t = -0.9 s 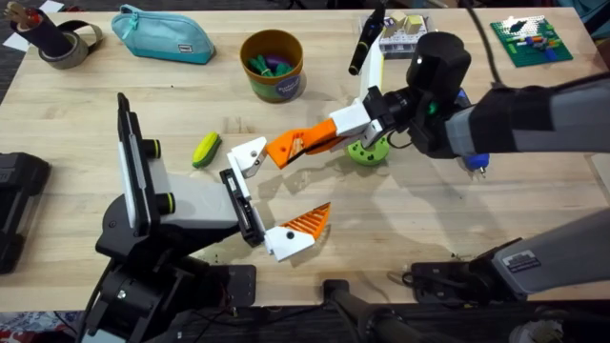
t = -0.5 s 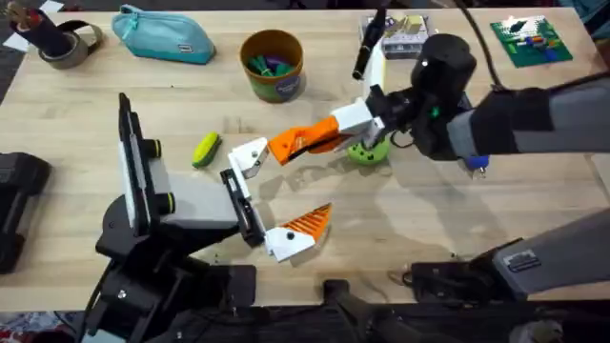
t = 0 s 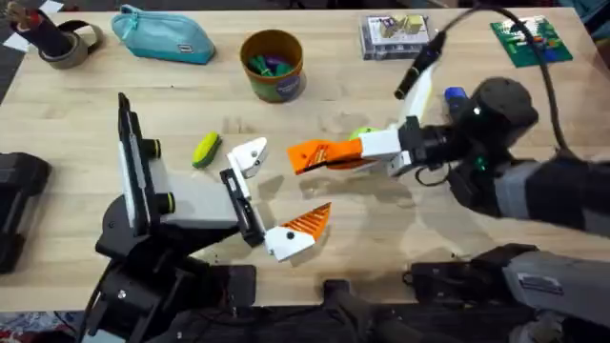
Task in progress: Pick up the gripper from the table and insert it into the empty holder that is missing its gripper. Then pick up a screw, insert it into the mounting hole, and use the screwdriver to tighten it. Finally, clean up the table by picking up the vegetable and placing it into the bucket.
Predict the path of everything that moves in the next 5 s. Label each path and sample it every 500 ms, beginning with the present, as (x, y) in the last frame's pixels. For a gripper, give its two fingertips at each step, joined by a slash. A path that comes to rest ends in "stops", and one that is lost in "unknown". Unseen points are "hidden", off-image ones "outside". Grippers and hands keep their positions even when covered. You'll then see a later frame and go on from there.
orange gripper finger piece: (310, 155) (307, 151) (300, 153) (293, 156) (285, 159) (281, 162) (280, 160) (279, 155) (269, 146) (265, 144) (272, 146)
robot's left gripper: (303, 154)/(330, 204) (303, 154)/(330, 204) (303, 154)/(330, 204) (303, 154)/(330, 204) (303, 154)/(330, 204) (302, 154)/(330, 203) (301, 152)/(329, 200) (301, 152)/(329, 201) (292, 144)/(324, 188) (290, 143)/(323, 186) (295, 147)/(326, 193)
robot's right gripper: (329, 159)/(329, 159) (324, 155)/(324, 155) (314, 162)/(314, 162) (303, 161)/(303, 161) (303, 163)/(303, 163) (299, 166)/(299, 166) (298, 162)/(298, 162) (297, 157)/(297, 157) (282, 150)/(282, 150) stops

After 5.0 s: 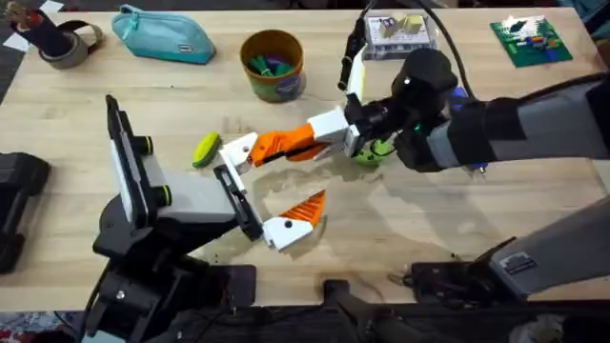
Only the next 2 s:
robot's right gripper: (286, 151)/(286, 151) (287, 149)/(287, 149) (285, 146)/(285, 146) (272, 154)/(272, 154) (273, 154)/(273, 154)

